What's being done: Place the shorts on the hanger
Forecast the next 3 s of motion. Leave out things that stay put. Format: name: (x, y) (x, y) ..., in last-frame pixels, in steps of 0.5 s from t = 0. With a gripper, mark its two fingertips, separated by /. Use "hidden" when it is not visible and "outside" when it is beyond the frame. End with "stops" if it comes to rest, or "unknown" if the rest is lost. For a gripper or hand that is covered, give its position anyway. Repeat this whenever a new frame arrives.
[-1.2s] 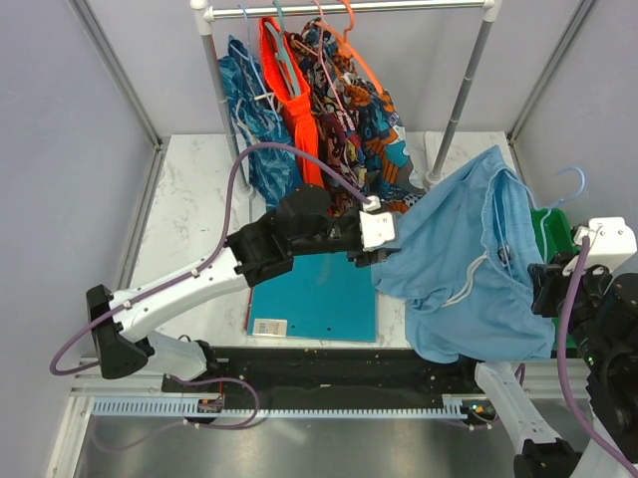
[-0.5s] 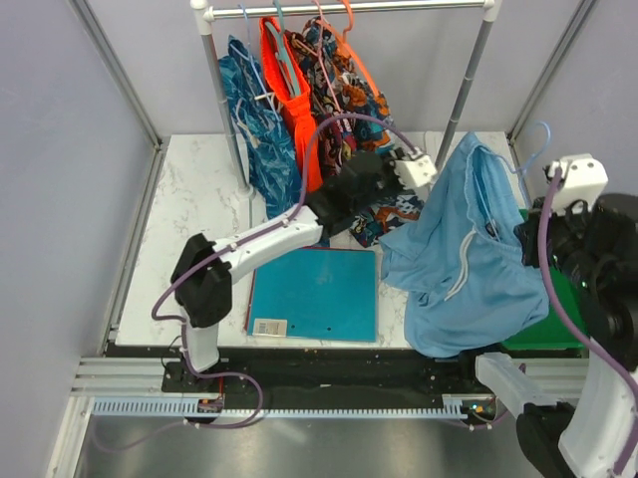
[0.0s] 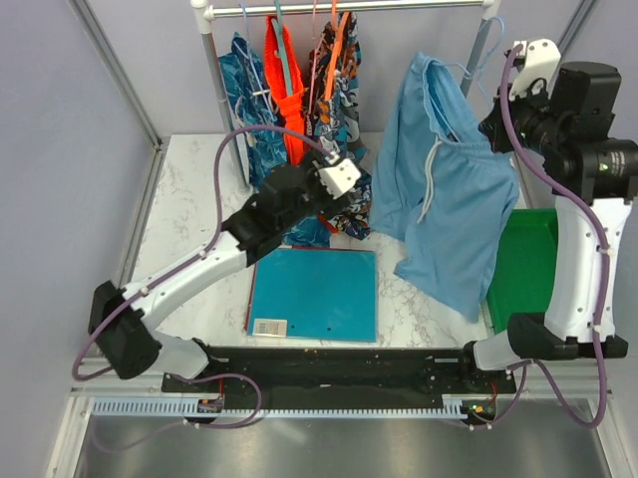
light blue shorts: (446, 185) (431, 141) (412, 126) (399, 131) (393, 134) stops
light blue wire hanger: (465, 92) (443, 57) (410, 47) (386, 53) (377, 58) stops
robot's left gripper: (327, 163)/(348, 191) (307, 177)/(329, 221) (296, 179)/(318, 222) (272, 167)/(299, 205) (227, 176)/(261, 200) (215, 230)/(247, 243) unknown
robot's right gripper: (484, 123)/(484, 123) (467, 68)/(467, 68) (422, 77)/(422, 77) (391, 80)/(391, 80) (386, 84)/(426, 70) (419, 170)/(459, 150) unknown

